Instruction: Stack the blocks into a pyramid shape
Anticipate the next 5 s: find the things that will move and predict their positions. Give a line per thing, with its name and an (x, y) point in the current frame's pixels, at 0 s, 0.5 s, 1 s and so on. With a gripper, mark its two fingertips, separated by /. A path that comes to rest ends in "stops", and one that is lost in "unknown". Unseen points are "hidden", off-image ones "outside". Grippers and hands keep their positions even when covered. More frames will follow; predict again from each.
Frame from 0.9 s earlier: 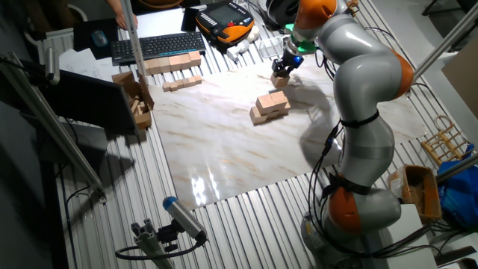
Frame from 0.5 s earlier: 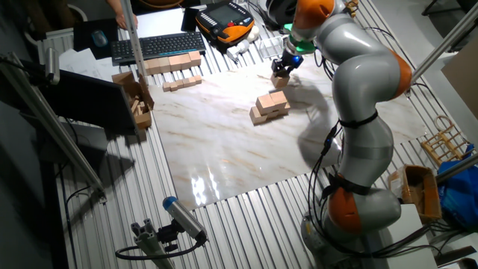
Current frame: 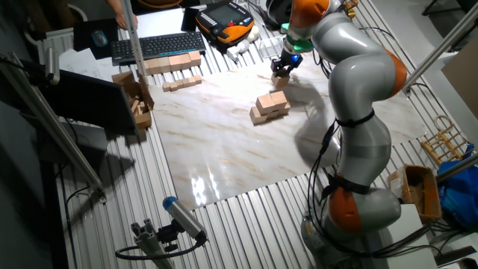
wooden cube block: (280, 79) (288, 79) (284, 83) (279, 89) (277, 93) stops
gripper: (274, 76)/(285, 75) (281, 76)/(292, 75) (278, 80)/(290, 79) (273, 85)/(285, 85) (271, 88)/(283, 88) (269, 91)/(281, 90) (268, 93)/(280, 91) (268, 93)/(280, 91) (267, 92)/(282, 91) (272, 88)/(287, 85) (282, 81)/(293, 78)

